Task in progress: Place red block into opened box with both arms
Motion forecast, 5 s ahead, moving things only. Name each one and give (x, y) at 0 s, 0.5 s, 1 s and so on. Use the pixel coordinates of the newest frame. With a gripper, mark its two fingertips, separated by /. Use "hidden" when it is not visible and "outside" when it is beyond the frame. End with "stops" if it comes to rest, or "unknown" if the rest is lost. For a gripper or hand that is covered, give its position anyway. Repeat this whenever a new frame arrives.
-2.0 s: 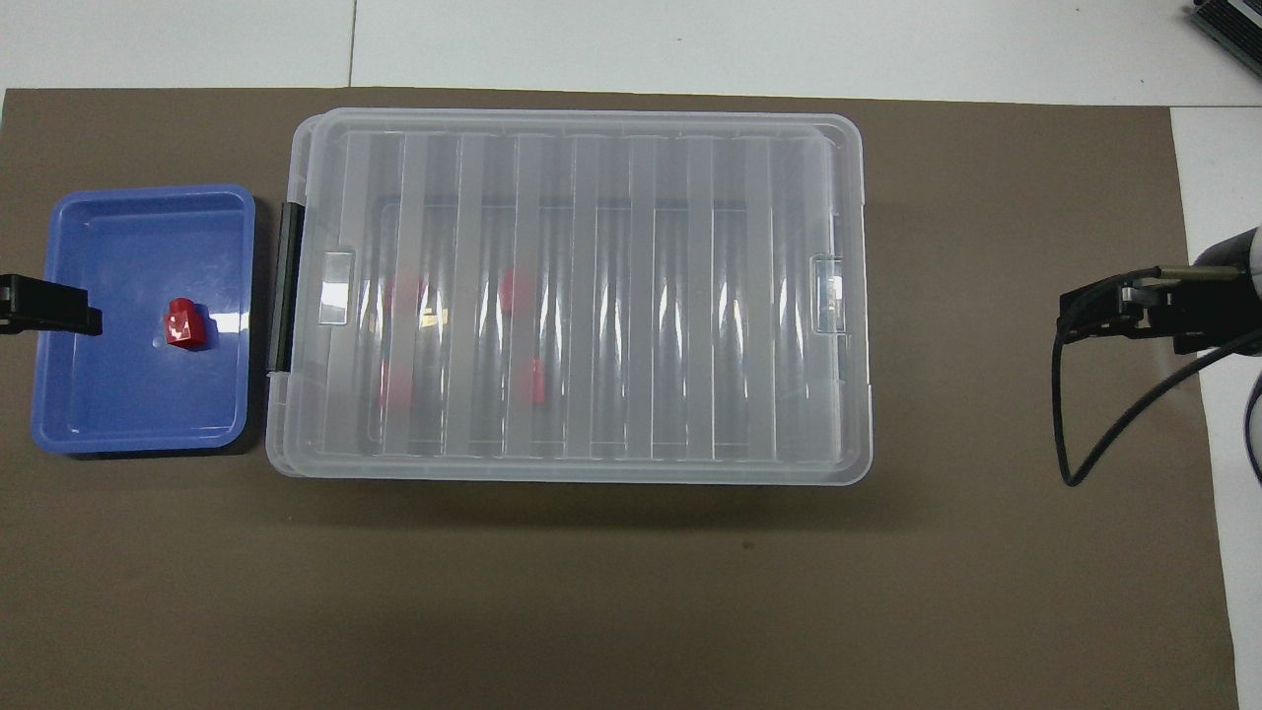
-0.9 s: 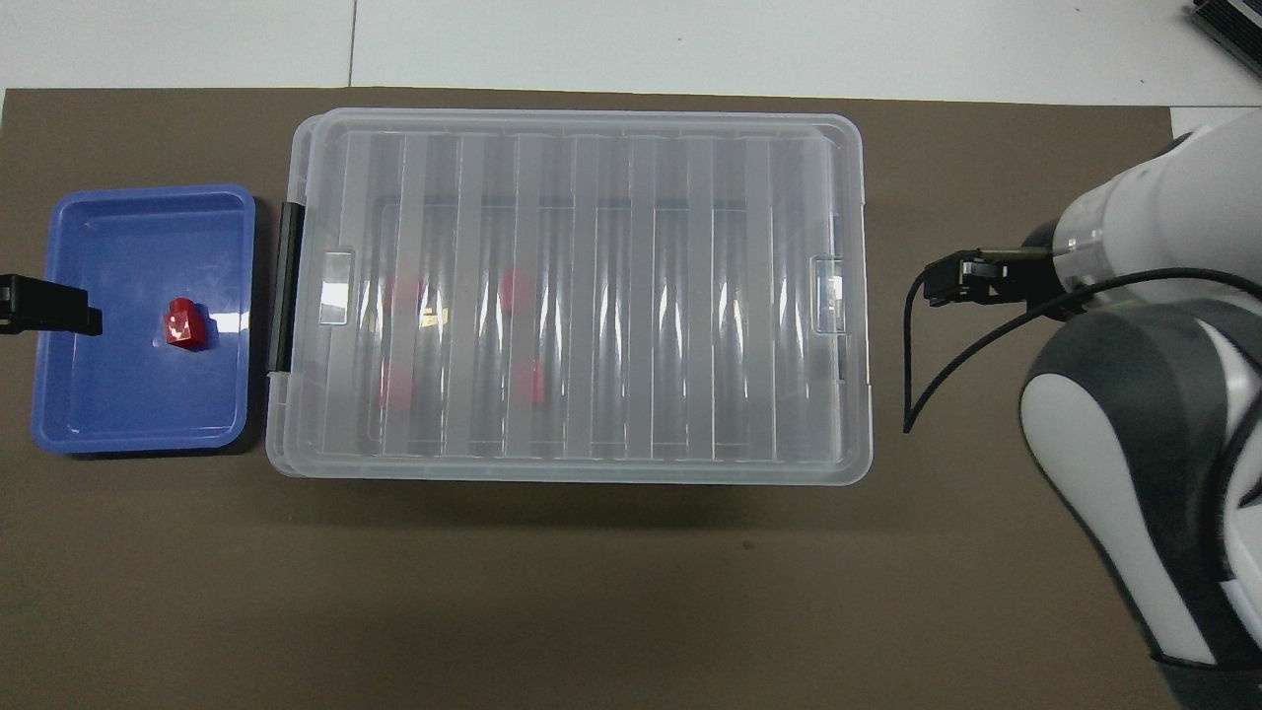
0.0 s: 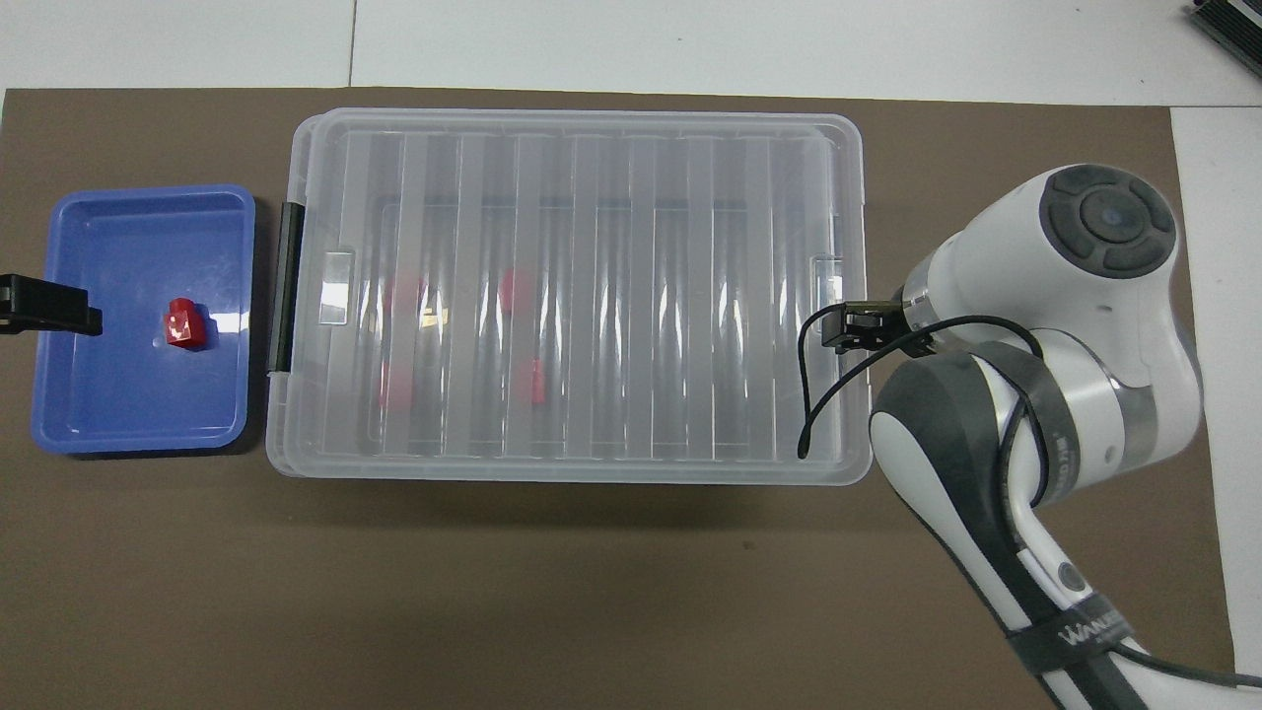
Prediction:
clear ribbed plastic lid: (576, 296) (595, 296) (672, 296) (741, 298) (787, 300) stops
robot's left gripper: (85, 319)/outside (85, 319)/outside (84, 319)/outside (71, 314)/outside (72, 286)/outside (170, 290)/(91, 302) (202, 298)/(131, 310) (201, 314)/(133, 327) (209, 317)/(145, 329) (196, 321)/(171, 326) (150, 310)/(122, 315)
robot's right gripper: (926, 347)/(846, 342) (947, 344)/(866, 348) (1020, 339)/(940, 351) (1088, 338)/(1014, 365) (1126, 333)/(1060, 374) (1139, 331)/(1070, 372) (1141, 366)/(1044, 381) (1118, 329)/(1013, 315) (1172, 325)/(1058, 304) (1184, 323)/(1069, 299) (1182, 325)/(1068, 301)

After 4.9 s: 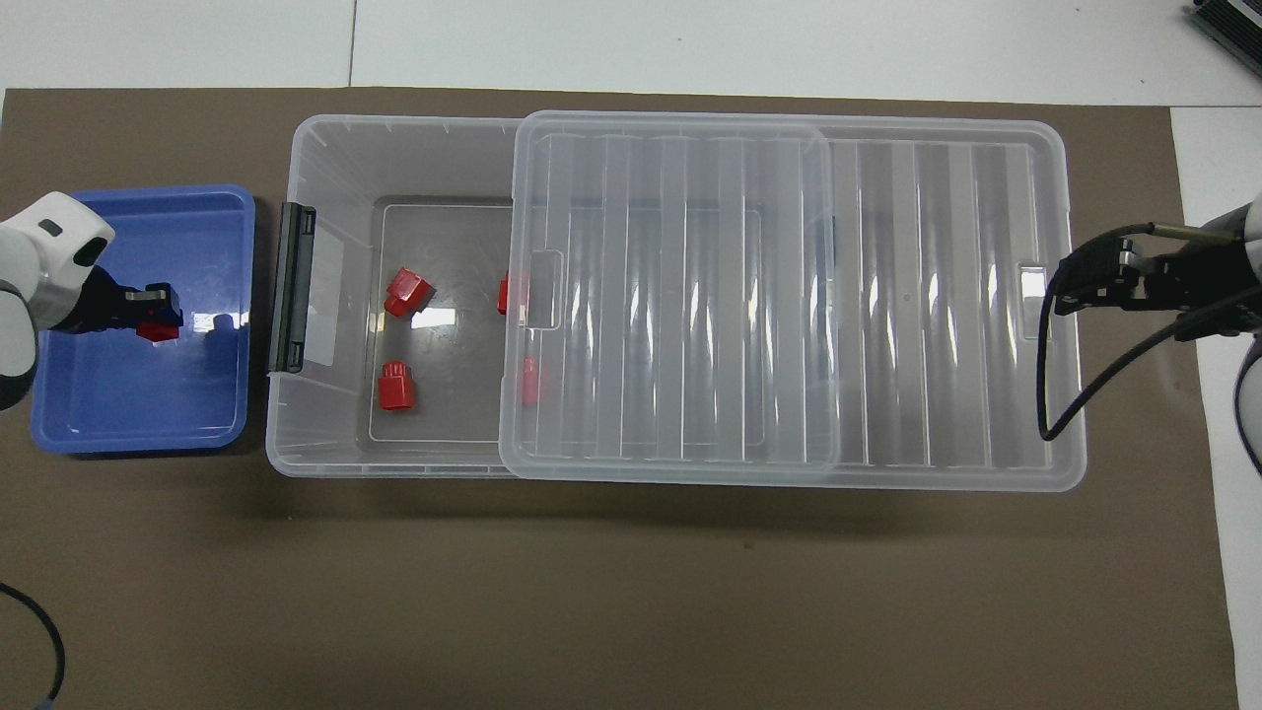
red block: (158, 319) (216, 303) (343, 290) (415, 307) (467, 335) (454, 335) stops
robot's left gripper: (171, 314)/(144, 319) (194, 291)/(161, 301) (365, 271)/(335, 285) (427, 294)/(400, 304) (475, 326)/(450, 334) (464, 327)/(439, 335) (459, 333)/(435, 341) (462, 334)/(438, 341) (474, 335)/(425, 349) (472, 333)/(424, 347) (446, 300)/(391, 319)
robot's right gripper: (1182, 324)/(1069, 301) (1181, 325)/(1068, 302) (1181, 325)/(1067, 302) (1181, 325)/(1067, 302) (1181, 325)/(1067, 302) (1181, 325)/(1067, 302) (1181, 325)/(1067, 302) (1179, 325)/(1070, 308) (1145, 302)/(1109, 298) (1130, 291)/(1129, 291) (1126, 290)/(1125, 290)

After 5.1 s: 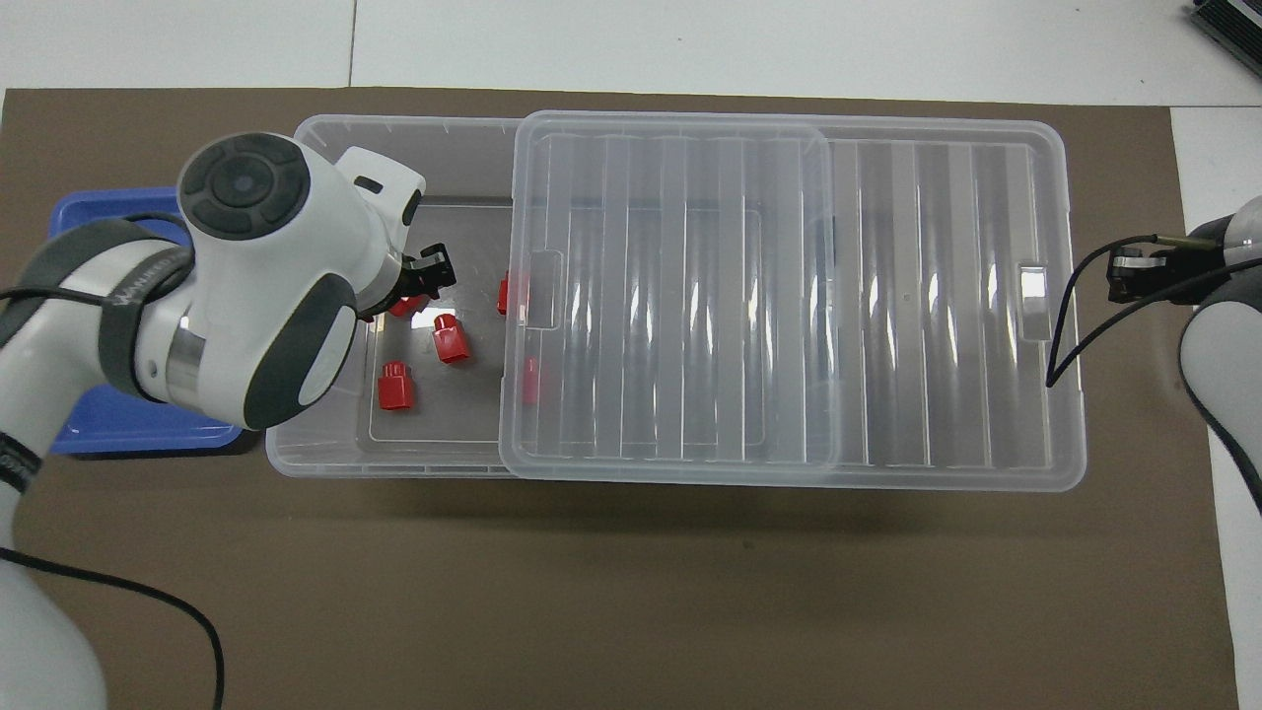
clear ribbed plastic lid: (791, 300) (791, 300) (769, 299) (706, 297) (635, 296) (588, 296) (569, 296) stops
robot's left gripper: (429, 287)/(370, 309) (288, 266)/(206, 291) (132, 304)/(17, 322) (134, 308)/(19, 325) (118, 309)/(2, 328) (104, 312)/outside stops
robot's right gripper: (1123, 289)/(1122, 289) (1095, 295)/(1094, 295) (1069, 290)/(1069, 290) (986, 295)/(986, 295) (923, 312)/(922, 312) (879, 324)/(879, 324) (864, 329)/(863, 329) (924, 330)/(923, 330) (1035, 332)/(994, 327) (1163, 315)/(1051, 295) (1175, 334)/(1063, 313)

